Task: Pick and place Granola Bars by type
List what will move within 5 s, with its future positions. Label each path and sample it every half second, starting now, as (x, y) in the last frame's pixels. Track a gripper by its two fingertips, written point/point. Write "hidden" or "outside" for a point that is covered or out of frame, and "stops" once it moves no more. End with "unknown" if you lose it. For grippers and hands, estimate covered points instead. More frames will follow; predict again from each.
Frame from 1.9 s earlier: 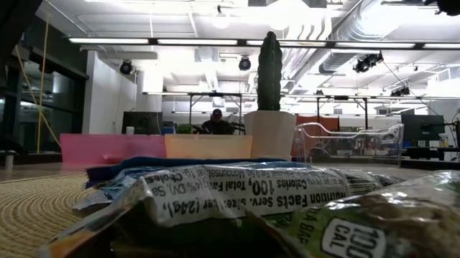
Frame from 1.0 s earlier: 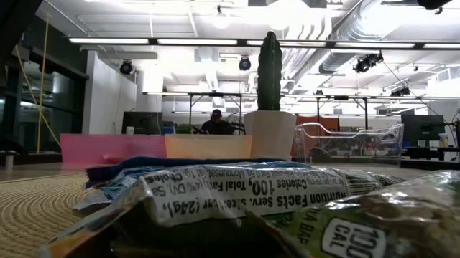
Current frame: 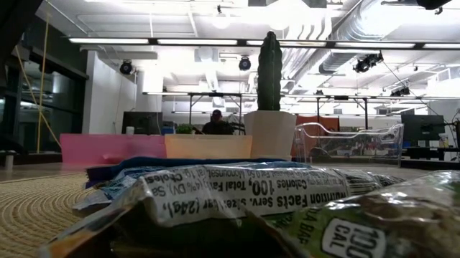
blue granola bar: hidden hidden hidden hidden (276, 5) (299, 17) (322, 30) (334, 49) (334, 72) (333, 96) (333, 102)
robot's left gripper: outside outside outside outside (284, 4)/outside outside outside outside (139, 12)/outside (129, 28)/(124, 6) (128, 26)/(119, 2)
robot's right gripper: outside outside outside outside outside outside (326, 8)/(328, 10) (330, 34)/(333, 36) (328, 62)/(331, 63) (330, 91)/(334, 93) (333, 102)/(336, 104)

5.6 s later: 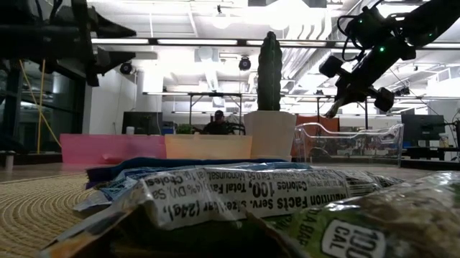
blue granola bar: (333, 109) (337, 112) (341, 116) (344, 120) (346, 125) (341, 159) stops
robot's left gripper: (135, 53)/(135, 33) (132, 66)/(136, 50) (122, 60)/(126, 44) (119, 58)/(122, 41) (121, 55)/(122, 38) (121, 55)/(122, 38) (122, 54)/(122, 37) (122, 56)/(123, 38) (123, 71)/(125, 57) (122, 79)/(125, 65) (122, 79)/(125, 65)
robot's right gripper: (334, 101)/(338, 103) (338, 106)/(341, 109) (342, 110)/(345, 113) (346, 114)/(350, 117) (343, 114)/(350, 119) (331, 102)/(343, 111) (298, 26)/(302, 39) outside outside outside/(252, 17) (224, 61)/(207, 74)

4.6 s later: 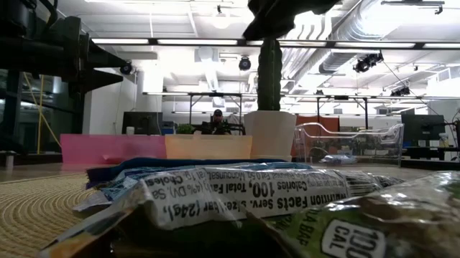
blue granola bar: (187, 171) (187, 171) (187, 171) (187, 171) (186, 171) (182, 171) (178, 168) (149, 145) (153, 53) hidden hidden
blue granola bar: (194, 183) (194, 183) (194, 183) (194, 183) (191, 183) (189, 184) (188, 184) (184, 188) stops
green granola bar with nutrition label: (226, 206) (226, 206) (226, 206) (226, 206) (225, 207) (224, 207) (224, 207) (226, 214) stops
green 100 cal granola bar: (385, 221) (385, 221) (385, 221) (385, 221) (385, 221) (385, 221) (385, 221) (394, 224) stops
robot's right gripper: (265, 22)/(245, 39) (219, 64)/(203, 77) (244, 94)/(215, 107) (246, 117)/(216, 125) (230, 167)/(207, 165) (222, 199)/(204, 193) (215, 196)/(206, 194) (178, 158)/(175, 159) (97, 10)/(99, 25) outside outside

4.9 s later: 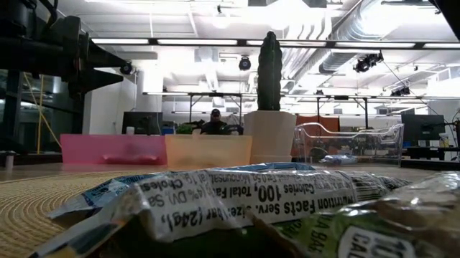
blue granola bar: hidden hidden hidden hidden hidden (334, 24) (339, 64) (344, 98) (341, 119) (338, 126) (337, 132)
robot's right gripper: outside outside outside outside outside (333, 15)/(334, 16) (341, 72)/(343, 72) (347, 100)/(350, 101) (337, 124)/(340, 126) (332, 129)/(334, 130) (331, 127)/(335, 129)

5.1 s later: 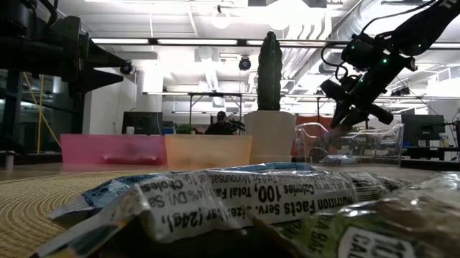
blue granola bar: (336, 133) (333, 140) (330, 147) (328, 151) stops
robot's right gripper: (330, 127)/(335, 129) (321, 119)/(329, 124) (313, 79)/(319, 87) (320, 26)/(320, 40) outside outside outside outside (344, 21)/(298, 53) (311, 107)/(268, 123) (272, 113)/(237, 121)

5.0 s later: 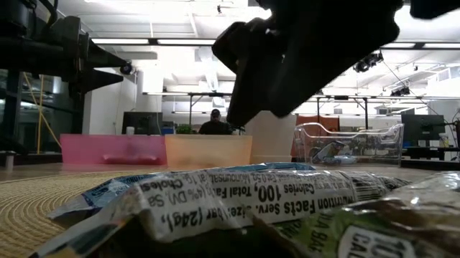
blue granola bar: (184, 188) (184, 188) (184, 188) (183, 188) (180, 185) (177, 183) (170, 152) (188, 70) (227, 11) hidden hidden
green granola bar with nutrition label: (226, 215) (226, 215) (226, 215) (223, 215) (216, 214) (209, 213) (204, 209) (205, 203) stops
green 100 cal granola bar: (394, 224) (394, 224) (394, 224) (391, 224) (385, 223) (379, 222) (366, 219) (352, 216) stops
robot's right gripper: (272, 113)/(237, 121) (289, 134)/(250, 142) (281, 161)/(242, 162) (281, 188)/(242, 185) (287, 226)/(244, 216) (260, 220)/(235, 213) (237, 188)/(228, 187) (189, 64)/(186, 75) outside outside outside

